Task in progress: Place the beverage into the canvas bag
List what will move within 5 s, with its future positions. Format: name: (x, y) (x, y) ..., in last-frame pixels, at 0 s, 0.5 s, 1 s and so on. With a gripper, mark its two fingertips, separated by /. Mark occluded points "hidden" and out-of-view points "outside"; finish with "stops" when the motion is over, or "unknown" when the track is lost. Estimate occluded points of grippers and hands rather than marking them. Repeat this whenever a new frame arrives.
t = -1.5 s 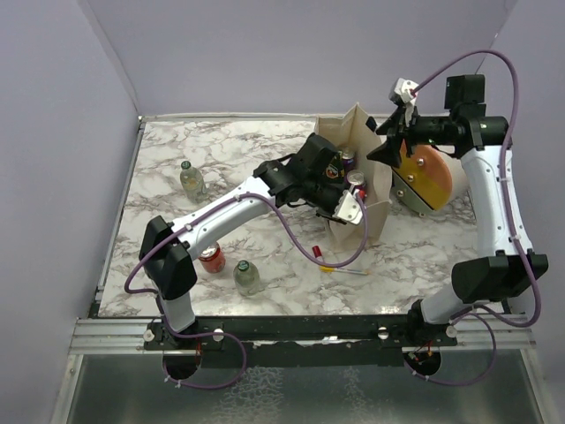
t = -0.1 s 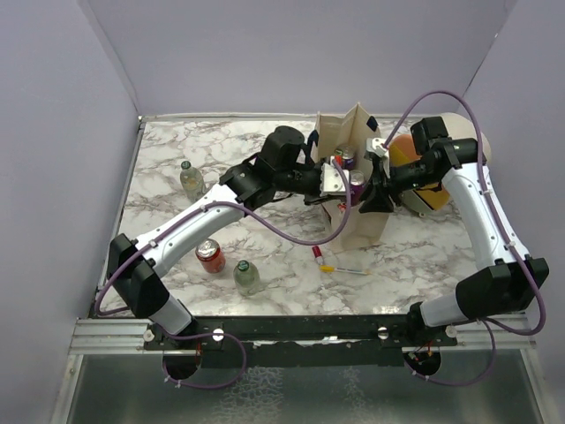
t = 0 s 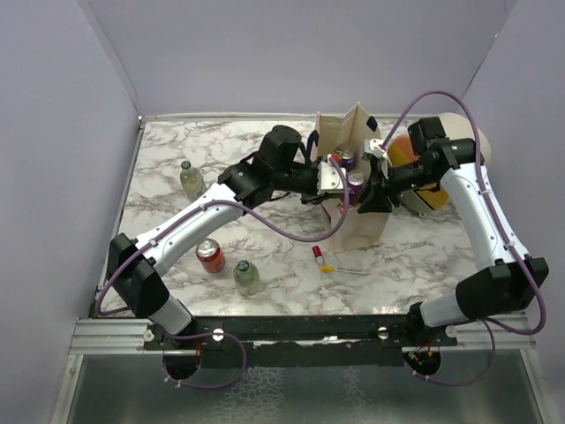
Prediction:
robot's left gripper: (343, 185)/(343, 196) (335, 197)/(333, 210) (335, 209)/(331, 221) (334, 215)/(329, 226) (346, 198)/(340, 213) (350, 210)/(341, 226) (339, 228)/(336, 230) (341, 226)/(340, 227) (345, 222)/(344, 223) (348, 214)/(345, 218) (348, 197)/(342, 214)
robot's right gripper: (358, 209)/(358, 200) (358, 216)/(358, 213) (359, 228)/(359, 226) (358, 236)/(357, 234) (355, 239)/(355, 236) (355, 242)/(355, 240) (356, 244)/(356, 241) (358, 204)/(359, 196) (350, 181)/(354, 172) (346, 179)/(353, 170) (346, 178)/(356, 165)

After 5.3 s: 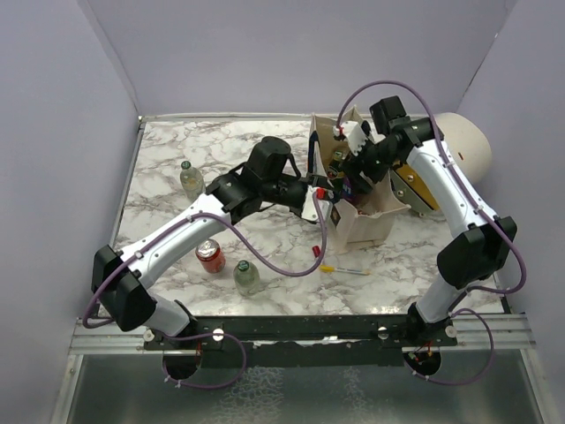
red cola can: (359, 209) (361, 210) (360, 212) (358, 212) (357, 212) (357, 209) (357, 206) (351, 192) (340, 164) (338, 144) (333, 139)
robot's left gripper: (337, 192)/(333, 210) (320, 185)/(318, 207) (313, 179)/(312, 201) (313, 179)/(313, 202) (314, 180)/(313, 202) (316, 179)/(315, 201) (317, 176)/(316, 198) (316, 167)/(318, 188) (310, 140)/(319, 161) (306, 104)/(324, 121) (310, 119)/(328, 125)
robot's right gripper: (353, 193)/(365, 175) (353, 223)/(367, 202) (345, 232)/(362, 211) (344, 232)/(362, 212) (344, 233)/(363, 212) (346, 231)/(360, 216) (341, 224)/(353, 209) (339, 203)/(352, 188) (340, 179)/(355, 163) (337, 162)/(352, 144) (331, 158)/(343, 137)

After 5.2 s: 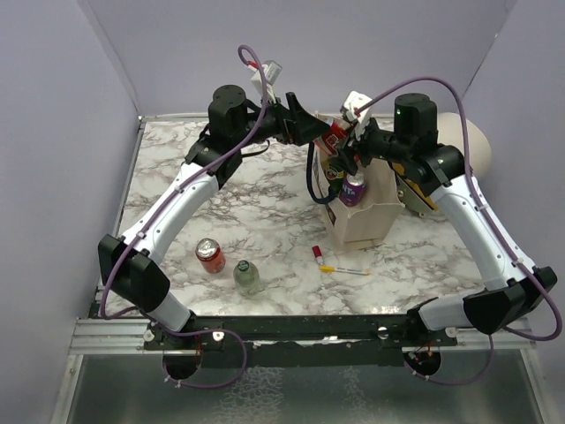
red cola can: (331, 137) (326, 138) (321, 136) (315, 129) (310, 123) (308, 121) (306, 118) (305, 118) (306, 119) (311, 121) (310, 124)
robot's left gripper: (312, 121)/(329, 125) (319, 129)/(331, 129) (313, 123)/(326, 122) (304, 114)/(316, 109) (298, 109)/(309, 102) (297, 109)/(308, 102) (296, 107)/(306, 99) (295, 107)/(305, 99) (294, 108)/(306, 98) (286, 106)/(301, 96) (292, 109)/(308, 103)
robot's right gripper: (328, 156)/(340, 134) (318, 155)/(331, 131) (313, 150)/(327, 127) (307, 148)/(329, 117) (305, 147)/(326, 116) (306, 142)/(323, 118) (306, 140)/(324, 115) (307, 137)/(323, 117) (308, 139)/(324, 119) (312, 138)/(328, 118) (312, 137)/(329, 117)

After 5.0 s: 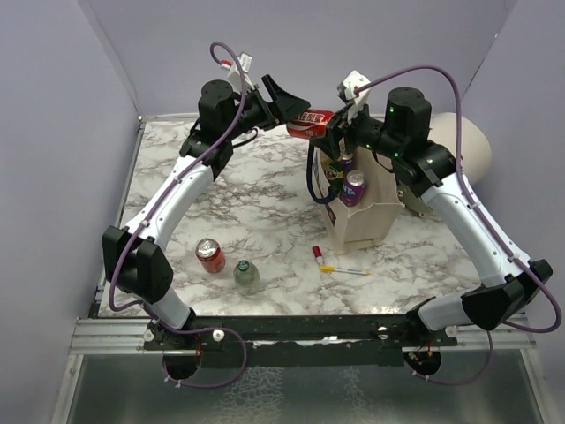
red cola can: (310, 124) (316, 125) (323, 127) (348, 130) (361, 149) (359, 164) (356, 175) (357, 184) (359, 190) (363, 194) (357, 192)
robot's left gripper: (292, 109)/(309, 103) (300, 112)/(317, 109) (309, 108)/(327, 109) (302, 95)/(325, 106) (310, 146)/(319, 179) (343, 159)/(334, 194) (349, 195)/(335, 218) (344, 222)/(336, 230) (344, 231)/(338, 235) stops
robot's right gripper: (312, 137)/(329, 117) (316, 136)/(333, 119) (322, 136)/(339, 120) (355, 131)/(377, 115) (363, 157)/(384, 143) (358, 171)/(377, 160) (357, 173)/(375, 163) (360, 185)/(377, 172) (364, 195)/(380, 179) (364, 199)/(377, 182) (351, 198)/(363, 181)

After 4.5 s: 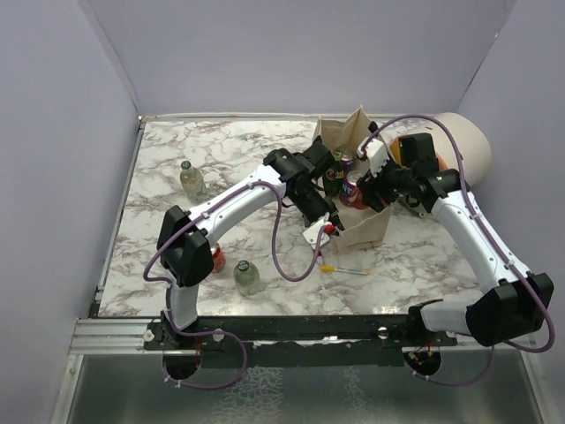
red cola can: (363, 194) (357, 192) (351, 190) (349, 191) (348, 195) (347, 199) stops
robot's left gripper: (345, 233)/(340, 236) (344, 234)/(340, 237) (348, 229)/(345, 232) (348, 228)/(345, 231) (350, 226)/(347, 229) (349, 225)/(349, 226) (347, 226)/(347, 226) (347, 225)/(347, 226) (347, 225)/(347, 226) (347, 225)/(346, 226) (349, 221)/(349, 222)
robot's right gripper: (364, 199)/(378, 182) (351, 198)/(363, 181) (348, 189)/(361, 171) (344, 192)/(358, 175) (342, 205)/(356, 190) (337, 208)/(352, 195) (335, 208)/(351, 196) (333, 205)/(350, 195) stops

